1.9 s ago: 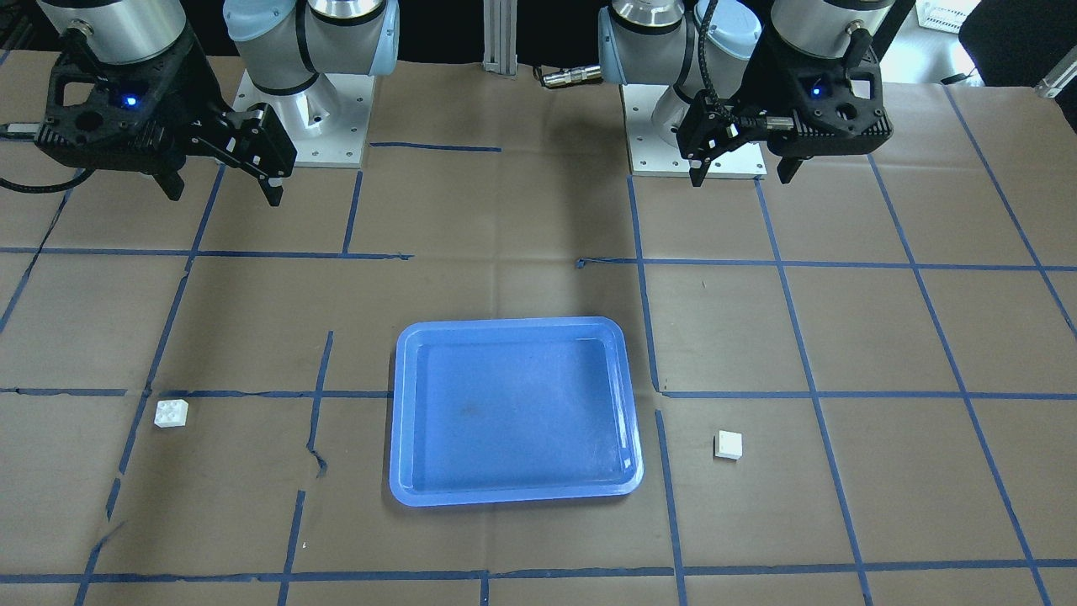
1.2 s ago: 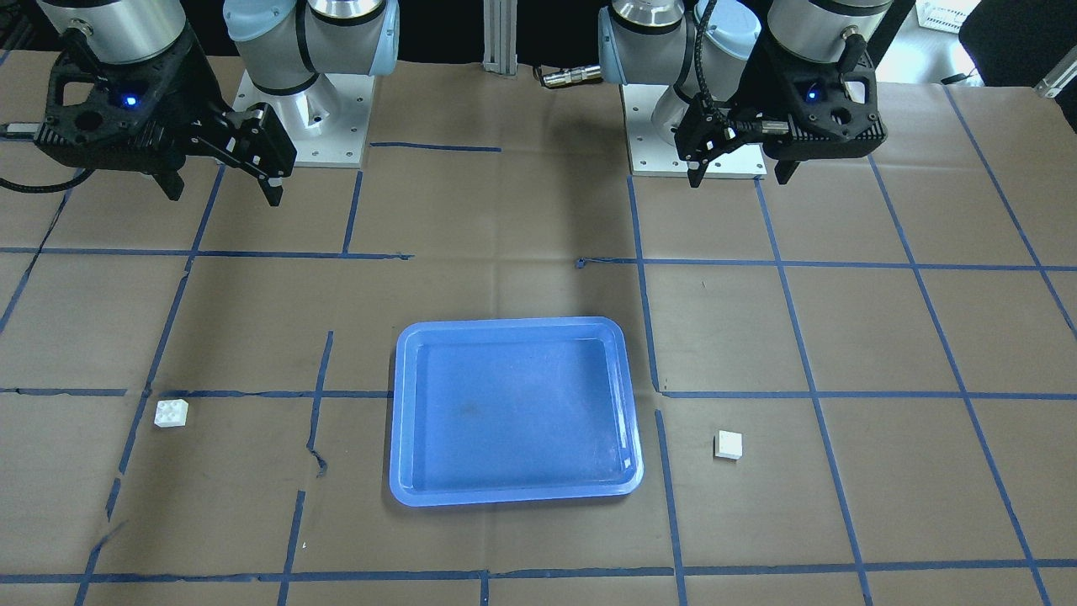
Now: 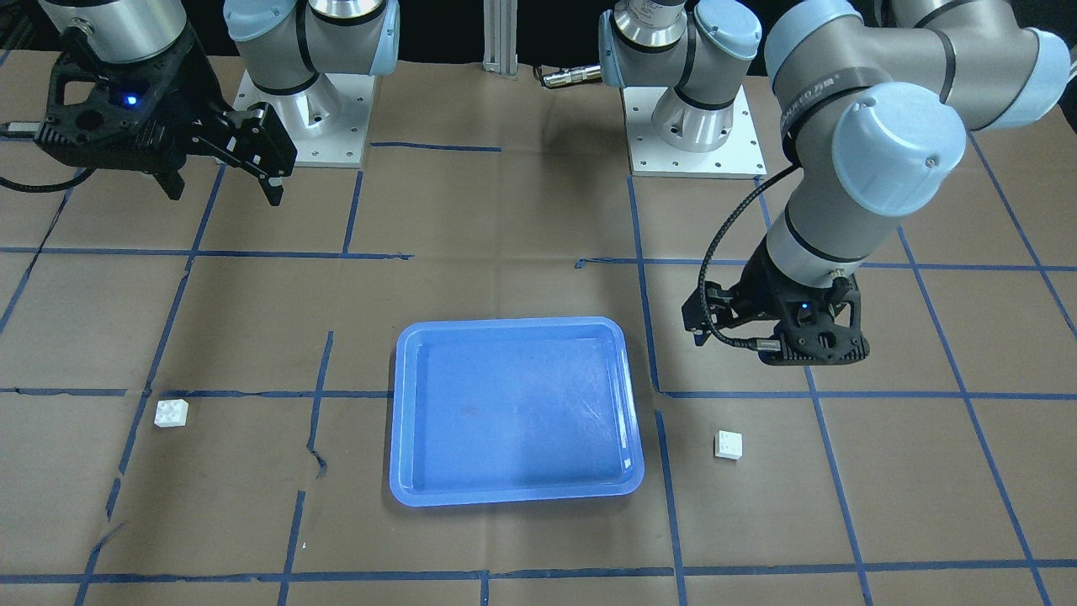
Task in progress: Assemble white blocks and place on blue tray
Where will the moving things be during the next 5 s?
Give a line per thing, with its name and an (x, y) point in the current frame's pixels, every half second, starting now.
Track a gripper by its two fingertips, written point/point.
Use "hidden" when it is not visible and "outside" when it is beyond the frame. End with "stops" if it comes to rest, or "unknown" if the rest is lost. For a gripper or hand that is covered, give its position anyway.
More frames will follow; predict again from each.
small white block: (727, 444) (727, 444) (727, 444) (727, 444) (727, 444) hidden hidden hidden (574, 394) (545, 394) (529, 394)
robot's left gripper: (773, 337)/(700, 338) (767, 425)/(698, 418) (757, 451)/(693, 441) (745, 442)/(687, 433) (740, 442)/(688, 434) (728, 445)/(704, 441) (711, 440)/(687, 434) (630, 412)/(610, 396) (580, 400)/(572, 378) (548, 396)/(545, 375) (530, 406)/(529, 385)
robot's right gripper: (275, 201)/(184, 195) (273, 202)/(181, 198) (270, 198)/(174, 213) (259, 212)/(176, 259) (219, 246)/(163, 318) (187, 289)/(156, 369) (146, 328)/(126, 407) (127, 332)/(111, 401) (149, 324)/(138, 383) (147, 352)/(135, 409) (157, 369)/(143, 427)

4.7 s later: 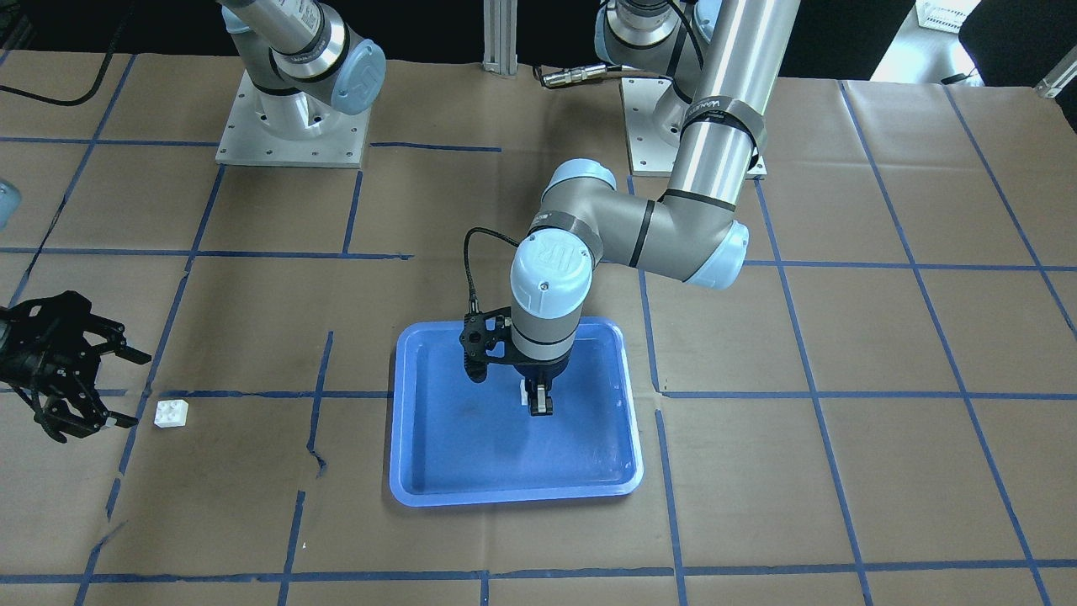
small white block: (170, 412) (170, 412) (170, 412) (169, 413) (167, 413) (165, 414) (254, 395) (354, 379) (467, 380) (488, 387) (495, 394)
robot's left gripper: (537, 401)/(535, 380) (528, 414)/(527, 375) (532, 412)/(529, 355) (571, 352)/(558, 291) (657, 289)/(619, 231) (716, 269)/(644, 232) (725, 237)/(645, 218) (734, 217)/(652, 204) (750, 213)/(668, 204) stops
robot's right gripper: (149, 363)/(135, 421) (165, 371)/(153, 430) (177, 377)/(164, 435) (179, 385)/(168, 432) (174, 402)/(169, 424) (170, 405)/(164, 428) (268, 379)/(265, 404) (410, 360)/(410, 385) (482, 367)/(480, 389) (496, 382)/(495, 403) (501, 383)/(501, 404)

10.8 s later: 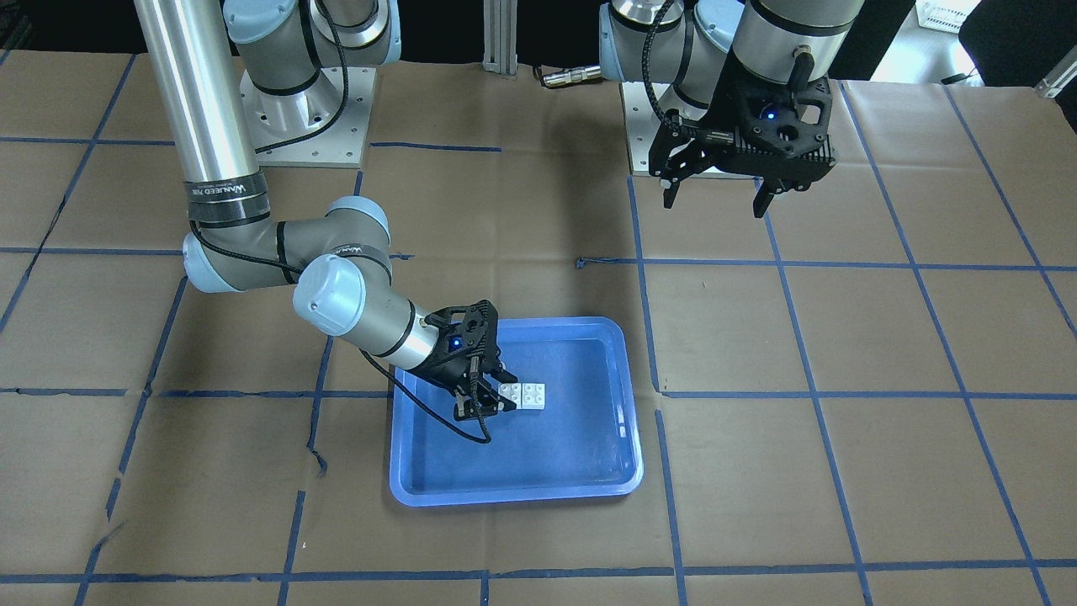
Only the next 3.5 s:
robot's right gripper: (515, 383)/(514, 406) (515, 379)/(513, 410) (513, 374)/(510, 414) (490, 356)/(481, 415) (433, 324)/(406, 384) (355, 307)/(301, 361) (299, 272)/(216, 305) (260, 212)/(162, 224)

